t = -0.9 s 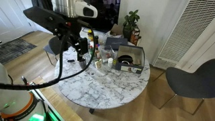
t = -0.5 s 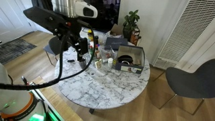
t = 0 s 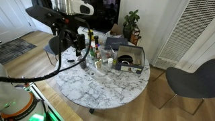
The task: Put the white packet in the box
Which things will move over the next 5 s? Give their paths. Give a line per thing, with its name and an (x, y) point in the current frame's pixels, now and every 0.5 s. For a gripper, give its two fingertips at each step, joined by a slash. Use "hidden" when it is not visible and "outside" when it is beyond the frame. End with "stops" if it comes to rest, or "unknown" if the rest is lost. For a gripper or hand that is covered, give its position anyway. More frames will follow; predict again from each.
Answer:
white packet: (98, 64) (98, 64) (98, 64) (98, 64) (98, 64) (98, 64) (98, 64) (98, 64) (99, 64) (99, 64) (103, 58)
gripper: (79, 56)/(67, 49) (77, 49)/(69, 43) (84, 49)/(79, 44) (89, 54)/(85, 48) (90, 55)/(86, 49) (92, 55)/(87, 50) (97, 59)/(92, 53) (100, 61)/(95, 56) (99, 61)/(97, 58) (99, 61)/(98, 60) (104, 56)/(103, 55)

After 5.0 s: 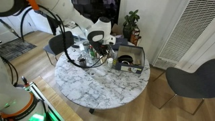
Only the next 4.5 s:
white packet: (103, 58) (108, 49) (109, 45) (115, 43) (122, 43) (127, 43) (127, 49) (126, 50) (125, 52) (125, 52)
gripper: (104, 56)/(103, 55) (109, 44)/(107, 42) (110, 42)/(109, 40) (117, 38)/(115, 37) (124, 40)/(123, 39) (128, 41)/(128, 39) (127, 47)/(128, 45) (125, 50)/(125, 48) (127, 44)/(127, 39) (133, 37)/(129, 30)

